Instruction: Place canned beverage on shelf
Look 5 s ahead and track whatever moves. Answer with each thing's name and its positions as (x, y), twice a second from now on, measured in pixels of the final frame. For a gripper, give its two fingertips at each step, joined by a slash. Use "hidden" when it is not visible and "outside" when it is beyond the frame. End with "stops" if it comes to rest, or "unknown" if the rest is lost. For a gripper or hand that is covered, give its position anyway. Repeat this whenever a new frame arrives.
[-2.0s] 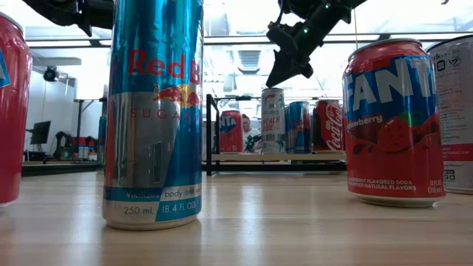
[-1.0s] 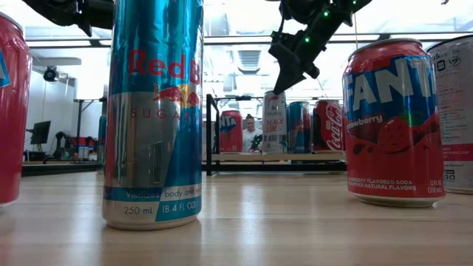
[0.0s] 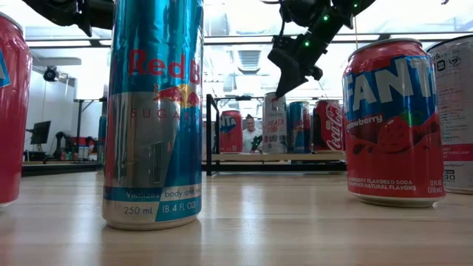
robot's left gripper: (189, 30)/(189, 30) (189, 30)/(189, 30) (189, 37)/(189, 37) (168, 69)/(168, 69) (142, 87)/(142, 87) (126, 91)/(126, 91) (130, 77)/(130, 77) (145, 48)/(145, 48) (144, 35)/(144, 35) (146, 39)/(146, 39) (147, 39)/(147, 39)
robot's right gripper: (278, 97)/(278, 97) (275, 89)/(275, 89) (293, 53)/(293, 53) (304, 58)/(304, 58) (304, 58)/(304, 58) (303, 54)/(303, 54) (307, 24)/(307, 24) (305, 6)/(305, 6) (369, 8)/(369, 9) (394, 10)/(384, 23) outside/(368, 49)

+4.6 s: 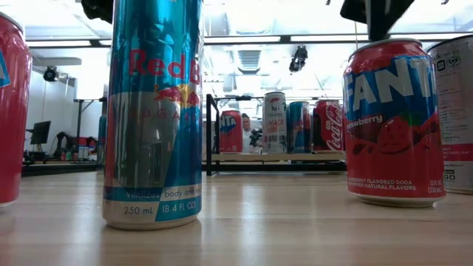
red strawberry Fanta can: (392, 123) (392, 123) (392, 123) (382, 120) (330, 100) (277, 81) (251, 86) (242, 106) (237, 115) (234, 117) (235, 122)
robot's left gripper: (146, 39)/(146, 39) (147, 39)/(147, 39) (148, 38)/(148, 38) (148, 38)/(148, 38) (150, 37)/(150, 37) (155, 30)/(155, 30) (179, 25)/(179, 25) (179, 37)/(179, 37) (178, 40)/(178, 40) (177, 49)/(177, 49) (177, 49)/(177, 49)
robot's right gripper: (400, 8)/(382, 30) outside/(367, 49) (416, 20)/(371, 65) (420, 56)/(373, 90) (402, 84)/(369, 103) (295, 46)/(289, 68) (250, 68)/(254, 76) (243, 96)/(246, 99) (241, 102)/(242, 105) (236, 104)/(238, 107) (238, 111)/(239, 113)

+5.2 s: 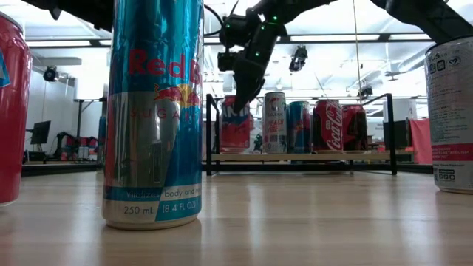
robot's right gripper: (238, 111)/(239, 114) (233, 110)/(236, 113) (230, 97)/(234, 99) (236, 81)/(237, 88) (241, 102)/(242, 102) (242, 105)/(242, 105) (240, 107)/(240, 107) (238, 110)/(238, 110) (231, 108)/(231, 108) stops

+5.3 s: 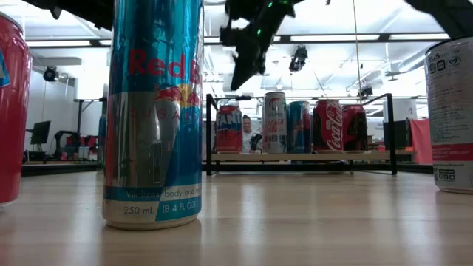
blue Red Bull can: (154, 105) (154, 105) (154, 105) (154, 105) (154, 105) (154, 105) (155, 105) (158, 107) (175, 96) (238, 42) (269, 42)
robot's left gripper: (177, 47)/(177, 47) (177, 45)/(177, 45) (181, 22)/(181, 22) outside outside outside outside outside outside outside outside
robot's right gripper: (234, 90)/(234, 91) (237, 47)/(237, 48) (252, 11)/(252, 12) outside outside outside outside outside/(183, 57) (162, 21)/(176, 51) outside (275, 5)/(275, 15)

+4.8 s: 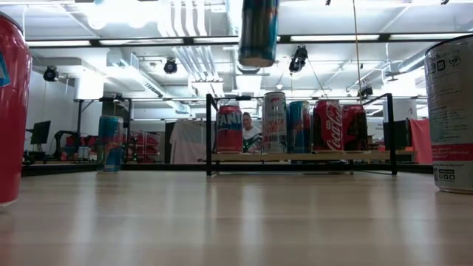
blue Red Bull can: (259, 21) (283, 75) (297, 108) (297, 116) (297, 119) (298, 120) stops
robot's left gripper: outside (222, 7)/(222, 7) (219, 36)/(219, 36) (218, 41)/(218, 41) stops
robot's right gripper: outside (286, 48)/(286, 56) (295, 87)/(299, 91) (292, 93)/(298, 96) (293, 96)/(299, 98) (293, 100)/(300, 101) (293, 102)/(300, 103) (294, 103)/(302, 103) (294, 103)/(302, 103) (295, 103)/(302, 103) (293, 97)/(304, 97)

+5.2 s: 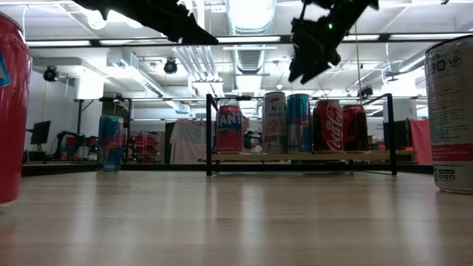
robot's right gripper: (290, 82)/(301, 84) (277, 71)/(284, 77) (279, 98)/(279, 98) (284, 104)/(284, 104) (286, 102)/(286, 102) (298, 76)/(299, 76) (310, 90)/(310, 90) (307, 94)/(307, 94) (309, 99)/(309, 99) (307, 97)/(307, 97) (293, 97)/(293, 97)

